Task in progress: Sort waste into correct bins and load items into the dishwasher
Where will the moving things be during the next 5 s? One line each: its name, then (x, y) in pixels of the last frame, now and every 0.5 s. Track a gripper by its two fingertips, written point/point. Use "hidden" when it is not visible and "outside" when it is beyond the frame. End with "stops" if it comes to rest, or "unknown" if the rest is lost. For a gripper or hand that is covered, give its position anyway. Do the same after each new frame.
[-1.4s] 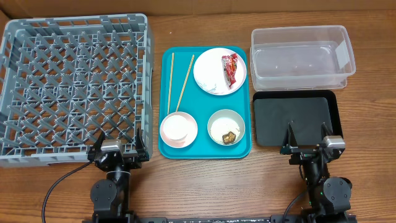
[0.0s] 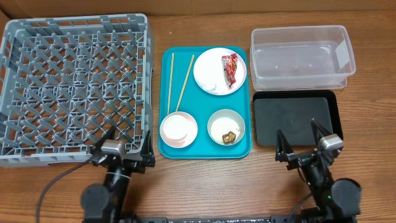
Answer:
crumpled white napkin: (209, 77) hidden hidden hidden (217, 69) (238, 67) (266, 63) (269, 63) (269, 63) (269, 64) hidden
red wrapper: (230, 69) hidden hidden (230, 69) hidden hidden (228, 71) hidden hidden (275, 66) hidden
robot's left gripper: (113, 127)/(148, 131) (102, 102)/(140, 102) (123, 93)/(156, 94) (120, 94)/(154, 96) (120, 96)/(154, 98) (120, 96)/(154, 98) (122, 95)/(155, 95) (128, 105)/(157, 103) (133, 99)/(166, 112) (132, 103)/(165, 119) (126, 101)/(161, 114)
robot's right gripper: (279, 129)/(312, 120) (271, 95)/(304, 87) (215, 80)/(240, 78) (200, 80)/(219, 77) (215, 82)/(215, 82) (267, 42)/(267, 42) (251, 50)/(269, 51) (214, 74)/(230, 71) (228, 80)/(228, 80) (269, 44)/(269, 44) (254, 57)/(270, 59)

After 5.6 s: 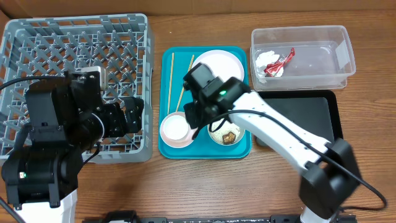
white cup: (176, 128) (184, 111) (191, 94) (194, 85) (191, 89) (190, 89) (189, 88) (189, 88) (189, 89) (173, 91) (100, 111)
robot's left gripper: (104, 106)/(141, 103) (99, 112)/(136, 105) (127, 88)/(157, 88) (165, 83)/(173, 90) (183, 92)/(185, 103) (185, 92)/(188, 103) (184, 89)/(188, 103) (185, 90)/(187, 103) (185, 88)/(187, 100) (168, 89)/(179, 92) (71, 132)/(89, 117)
robot's right gripper: (189, 121)/(200, 117) (192, 124)/(192, 124) (215, 80)/(215, 80) (205, 83)/(205, 83) (203, 79)/(203, 79) (203, 78)/(203, 78) (203, 79)/(203, 78) (203, 79)/(203, 79) (203, 80)/(203, 80) (208, 75)/(214, 65) (223, 85)/(242, 82)

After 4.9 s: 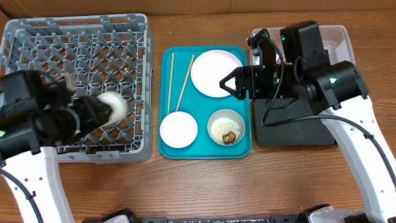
white cup: (110, 108) (60, 123) (69, 122) (76, 122) (76, 122) (76, 122) (77, 122) (77, 123) (75, 121) stops
robot's left gripper: (90, 124)/(108, 111) (47, 131)/(65, 115) (57, 132)/(76, 115) (58, 126)/(80, 106) (75, 123)/(75, 123) (72, 121)/(72, 121) (73, 126)/(73, 125) (81, 133)/(81, 133) (62, 108)/(63, 107) (68, 101)/(82, 91) (59, 114)/(101, 103)
robot's right gripper: (222, 86)/(240, 82) (225, 84)/(244, 80) (225, 84)/(245, 80) (226, 85)/(245, 81) (226, 85)/(245, 82) (226, 85)/(245, 82) (226, 85)/(245, 82) (225, 84)/(245, 80) (225, 83)/(245, 79) (213, 92)/(232, 89) (208, 117)/(219, 117)

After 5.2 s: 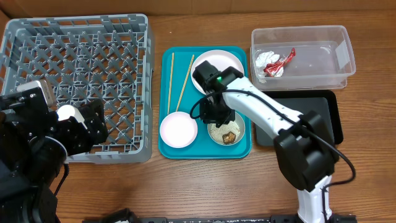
grey bowl: (226, 127) (228, 126) (238, 114) (266, 104) (278, 104) (286, 102) (285, 97) (282, 98) (273, 99) (265, 99) (245, 106)
brown food scrap: (229, 138) (232, 136) (241, 122) (270, 113) (287, 121) (299, 127) (301, 128) (301, 128) (301, 128) (301, 128) hidden
white rice: (225, 130) (227, 129) (238, 117) (267, 109) (287, 119) (297, 125) (293, 121) stops
robot's right gripper: (209, 122)/(217, 122) (213, 130)/(213, 130) (220, 108)/(220, 108) (255, 102)/(255, 102) (279, 97)/(279, 97) (286, 96)/(286, 96) (287, 93)/(287, 93) (285, 92)/(285, 92) (282, 92)/(282, 92) (271, 91)/(271, 91) (231, 113)/(231, 113)

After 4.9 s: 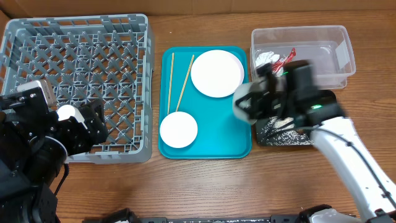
grey bowl: (247, 103) (231, 126) stops
wooden chopstick: (185, 83) (185, 83) (185, 83) (185, 83) (183, 81) (178, 74) (173, 68) (144, 69) (133, 79) (134, 87) hidden
robot's left gripper: (59, 114)/(101, 103) (58, 111)/(99, 99) (96, 97)/(128, 92) (164, 81)/(190, 87) (179, 86)/(191, 88) (179, 89)/(185, 90) (178, 81)/(178, 81) (144, 69)/(144, 69) (132, 79)/(132, 79) (133, 89)/(135, 89) (160, 68)/(173, 69)
robot's right gripper: (237, 105)/(237, 105) (223, 132)/(223, 132) (215, 128)/(226, 122) (252, 92)/(267, 95) (257, 100)/(269, 103) (258, 100)/(269, 103) (259, 101)/(268, 103) (259, 101)/(268, 103) (258, 97)/(267, 99) stops

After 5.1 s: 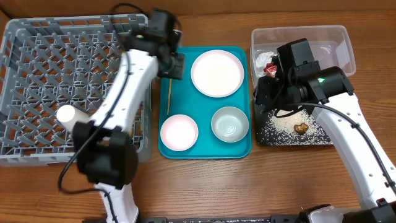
wooden chopstick: (171, 83) (171, 83) (172, 87) (172, 87) (172, 87) (172, 87) (166, 84) (150, 78) (141, 88) (136, 99) (135, 101)
robot's left gripper: (166, 71)/(179, 72) (168, 85)/(174, 86) (169, 90)/(170, 90) (132, 69)/(132, 69) (153, 69)/(163, 69) (168, 87)/(176, 88) (173, 91)/(173, 91) (151, 62)/(151, 62) (139, 84)/(139, 84) (132, 93)/(139, 93) (159, 74)/(176, 76)

